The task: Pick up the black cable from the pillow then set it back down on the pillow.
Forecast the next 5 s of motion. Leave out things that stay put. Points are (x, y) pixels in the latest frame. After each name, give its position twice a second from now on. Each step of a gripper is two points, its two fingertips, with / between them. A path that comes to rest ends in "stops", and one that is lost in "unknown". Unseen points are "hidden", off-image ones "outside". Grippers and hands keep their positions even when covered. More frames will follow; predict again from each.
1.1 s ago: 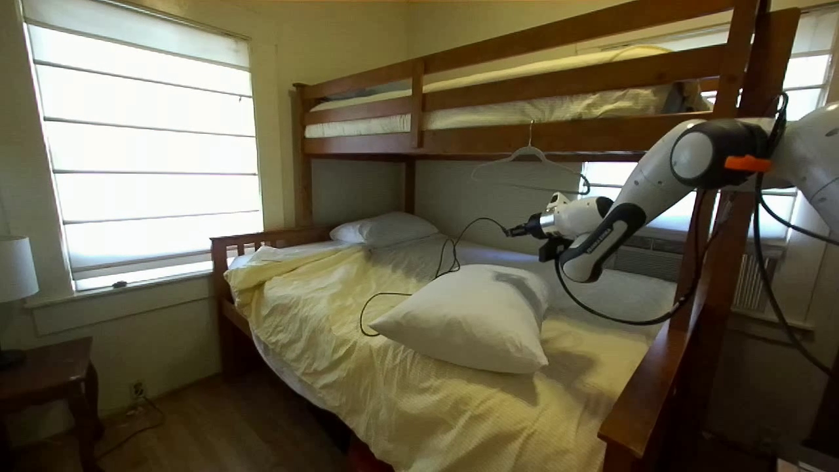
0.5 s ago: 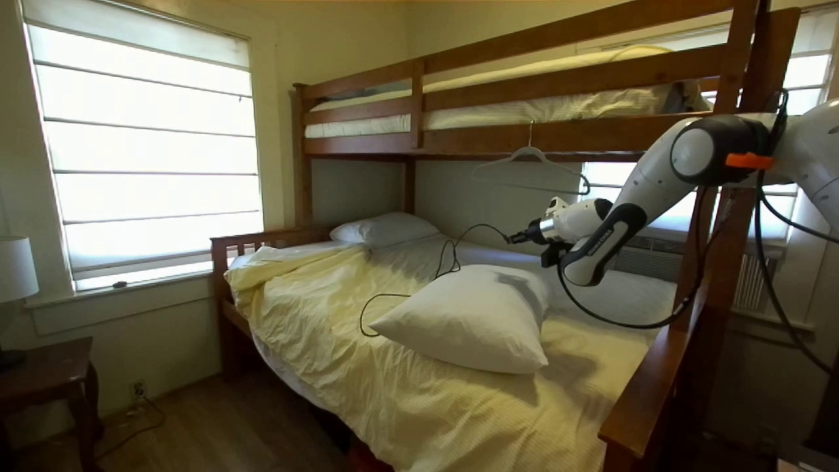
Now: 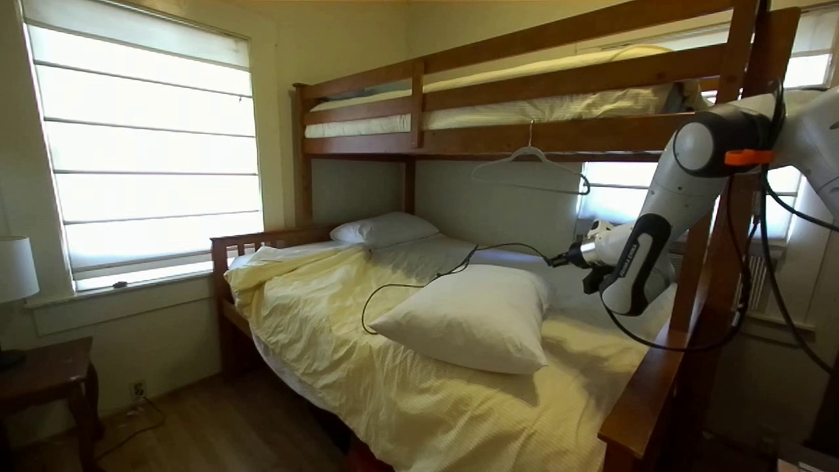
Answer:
black cable: (450, 274) (468, 269) (467, 265) (462, 267) (460, 267) (457, 267) (455, 268) (453, 271) stops
gripper: (548, 263)/(547, 263) (576, 273)/(575, 273) (561, 253)/(560, 253) (549, 269)/(548, 269) (541, 259)/(540, 259) (533, 246)/(532, 245) (535, 268)/(534, 268) (520, 263)/(516, 262) (525, 243)/(509, 240) (509, 215)/(486, 209) (512, 214)/(488, 209)

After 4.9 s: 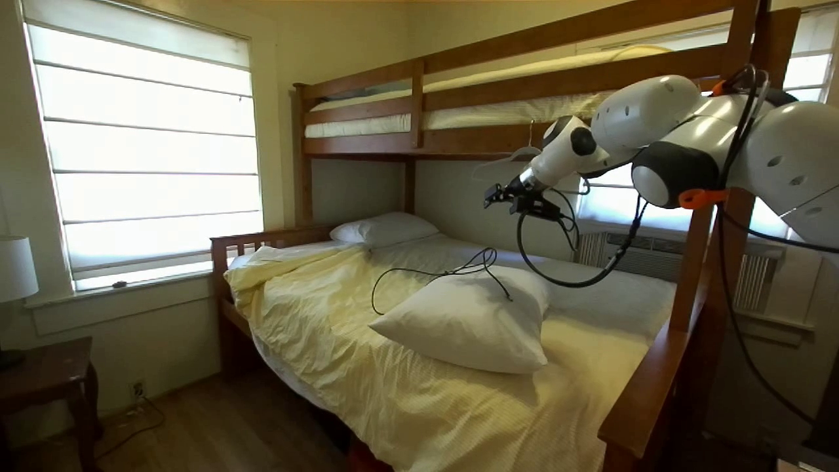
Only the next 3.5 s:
gripper: (509, 213)/(485, 207) (511, 212)/(486, 211) (518, 215)/(492, 218) (515, 235)/(490, 236) (523, 249)/(497, 247) (527, 246)/(500, 242) (520, 255)/(493, 248) (523, 241)/(497, 233)

